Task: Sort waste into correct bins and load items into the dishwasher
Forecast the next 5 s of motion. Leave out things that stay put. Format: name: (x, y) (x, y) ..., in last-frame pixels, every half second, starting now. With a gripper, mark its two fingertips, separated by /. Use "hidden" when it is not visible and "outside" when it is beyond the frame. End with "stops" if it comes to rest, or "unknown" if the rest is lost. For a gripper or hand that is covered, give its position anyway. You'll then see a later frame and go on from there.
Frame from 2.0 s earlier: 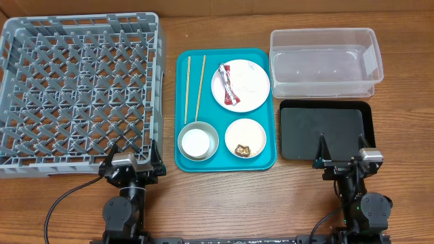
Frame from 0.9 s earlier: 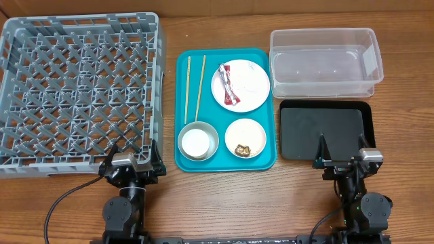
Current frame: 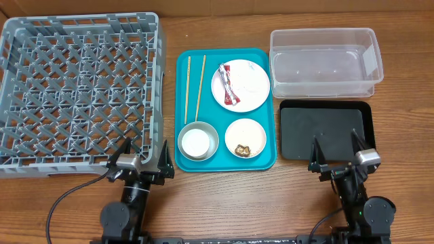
red and silver wrapper: (229, 85) (229, 85) (229, 85) (229, 85) (228, 85) (227, 85) (251, 49) (284, 43) (290, 67) stops
robot's left gripper: (130, 137)/(166, 140) (124, 129)/(163, 135) (121, 118)/(161, 116) (122, 109)/(162, 107) (122, 110)/(162, 108) (122, 110)/(162, 108) (122, 109)/(162, 108) (122, 109)/(162, 108) (122, 109)/(163, 108) (124, 108)/(164, 106) (127, 106)/(166, 103)
robot's right gripper: (314, 138)/(351, 131) (312, 116)/(349, 103) (286, 54)/(307, 43) (218, 89)/(246, 80) (217, 87)/(234, 80) (227, 91)/(229, 91) (236, 64)/(236, 64) (294, 51)/(294, 51) (267, 59)/(295, 62) (233, 81)/(256, 75) (248, 83)/(259, 81)

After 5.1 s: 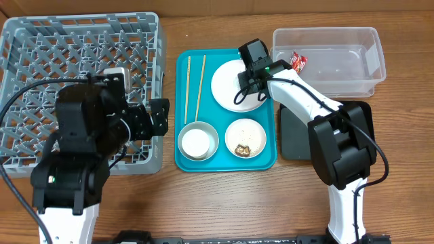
crumpled white napkin: (247, 76) (244, 69) (278, 47) (308, 75) (307, 75) hidden hidden (307, 75) stops
white cup: (196, 142) (196, 142) (196, 142) (196, 142) (196, 142) (196, 142) (196, 142) (196, 142) (196, 142) (200, 142) (206, 131)
robot's left gripper: (128, 105)/(167, 102) (136, 104)/(172, 99) (145, 108)/(178, 102) (169, 124)/(195, 111) (174, 116)/(213, 115) (165, 111)/(205, 108) (162, 120)/(192, 115) (150, 133)/(177, 124) (131, 137)/(162, 123) (133, 139)/(166, 125) (158, 119)/(186, 106)
robot's right gripper: (251, 84)/(256, 83) (254, 71)/(254, 71) (303, 44)/(304, 44) (287, 50)/(319, 56) (274, 74)/(296, 80) (281, 97)/(308, 98) (257, 116)/(286, 117) (220, 136)/(240, 131) (206, 144)/(221, 139) (211, 141)/(214, 141) (223, 120)/(223, 120)

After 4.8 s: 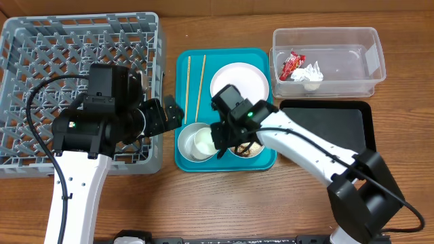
white cup: (205, 142) (207, 115) (207, 101) (205, 103) (205, 103) (206, 105) (208, 105) (208, 103) (199, 103) (146, 118) (85, 141)
robot's left gripper: (150, 125)/(183, 113) (169, 111)/(188, 102) (188, 104)/(193, 104) (204, 112)/(208, 115) (202, 107)/(209, 112) (202, 105)/(206, 111) (204, 106)/(205, 112) (205, 106)/(204, 112) (201, 103)/(205, 106) (124, 134)/(139, 122) (71, 156)/(90, 138)
robot's right gripper: (220, 141)/(220, 141) (230, 84)/(230, 84) (217, 97)/(217, 97) (217, 97)/(217, 97) (217, 96)/(217, 96) (217, 96)/(217, 96) (217, 96)/(217, 96) (216, 95)/(216, 95) (216, 93)/(218, 85) (238, 98)/(258, 99) (240, 97)/(261, 96)

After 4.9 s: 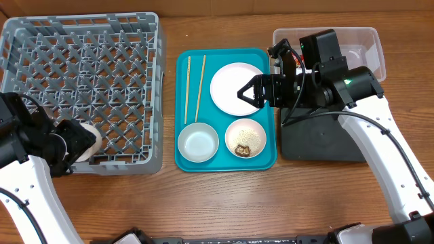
robot's left gripper: (75, 157)/(93, 139) (75, 150)/(91, 132) (82, 157)/(99, 138) (84, 158)/(103, 136) (99, 107)/(124, 95) (165, 117)/(189, 117) (162, 116)/(184, 115) (109, 117)/(157, 117) (108, 122)/(156, 122) stops
robot's right gripper: (239, 97)/(261, 96) (240, 97)/(261, 96) (240, 98)/(261, 97) (240, 98)/(261, 97) (247, 95)/(267, 94) (252, 104)/(265, 104) (228, 132)/(239, 132) (231, 141)/(237, 141) (229, 139)/(237, 139) (224, 143)/(230, 143) (231, 142)/(232, 142)

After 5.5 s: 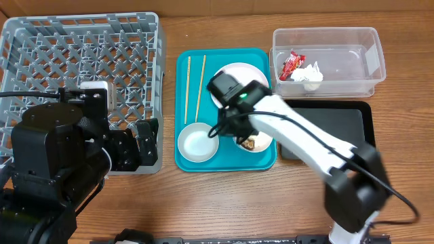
small pink bowl: (252, 133) (268, 125) (284, 121) (293, 118) (300, 115) (307, 113) (306, 116) (306, 119) (300, 118) (273, 128) (257, 137)
brown food scrap: (248, 144) hidden hidden hidden hidden (325, 134) (325, 134) (325, 134) (325, 134) hidden (325, 134)
white rice: (254, 136) hidden hidden hidden hidden (313, 132) stops
robot's right gripper: (235, 131)/(235, 131) (274, 106)/(274, 106) (281, 113)/(281, 113) (300, 111)/(300, 112) (310, 104)/(310, 104) (311, 105)/(311, 105) (310, 108)/(310, 109) (310, 110)/(310, 110) (306, 113)/(306, 113) (261, 123)/(261, 123) (240, 145)/(240, 145)

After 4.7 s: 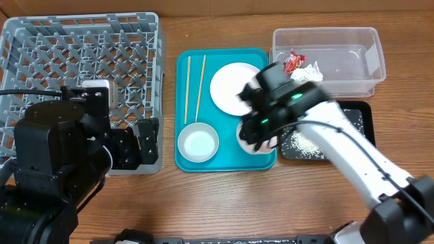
small pink bowl: (257, 135) (256, 139) (282, 113) (296, 105) (277, 120) (256, 134) (254, 134) stops
robot's left gripper: (108, 123)/(156, 122) (108, 124)/(156, 123) (108, 124)/(156, 123) (108, 124)/(156, 123) (108, 124)/(156, 123) (108, 124)/(156, 123) (108, 124)/(156, 123) (124, 105)/(170, 107) (151, 95)/(183, 93) (183, 83)/(205, 82) (192, 86)/(206, 85)
robot's right gripper: (242, 139)/(243, 139) (239, 145)/(239, 145) (278, 97)/(278, 97) (304, 101)/(304, 101) (261, 123)/(261, 123) (236, 136)/(236, 136) (238, 144)/(246, 141) (214, 109)/(237, 104) (250, 95)/(275, 98) (259, 92)/(294, 98) (259, 92)/(294, 98)

